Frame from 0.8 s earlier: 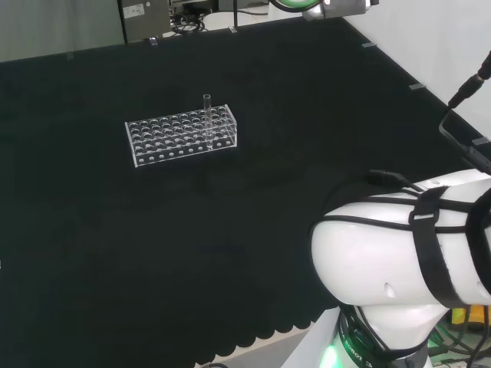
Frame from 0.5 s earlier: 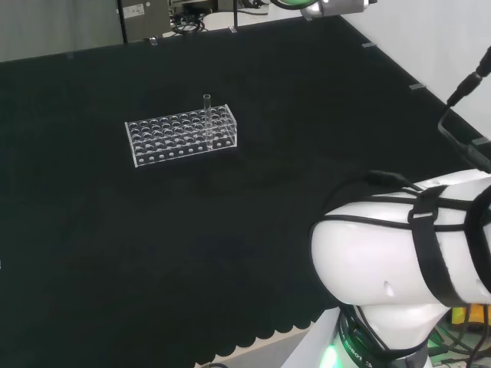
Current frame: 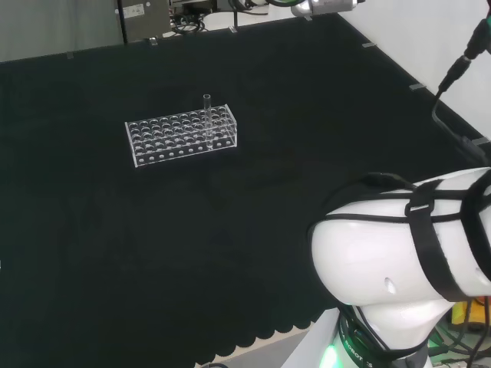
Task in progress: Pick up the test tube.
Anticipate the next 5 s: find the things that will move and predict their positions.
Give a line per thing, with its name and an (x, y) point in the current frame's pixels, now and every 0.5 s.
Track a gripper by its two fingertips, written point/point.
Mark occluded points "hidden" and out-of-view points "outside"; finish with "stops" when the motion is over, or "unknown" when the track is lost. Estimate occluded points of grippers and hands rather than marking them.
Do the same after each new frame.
robot gripper: outside outside outside (214, 53)/(209, 42) (213, 71)/(209, 60) (211, 88)/(207, 77) (207, 104)/(205, 91) (204, 114)/(203, 100) (202, 121)/(202, 106) (202, 121)/(202, 107) (203, 119)/(203, 110)

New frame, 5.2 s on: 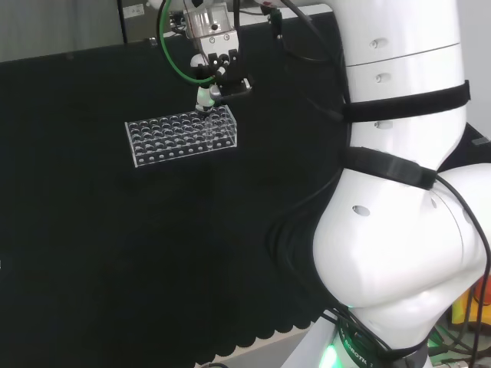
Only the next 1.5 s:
clear test tube: (208, 122) (209, 121) (209, 113) (213, 95)
robot gripper: (203, 118)/(204, 111) (206, 117)/(206, 113) (207, 108)/(207, 104) (210, 91)/(210, 87)

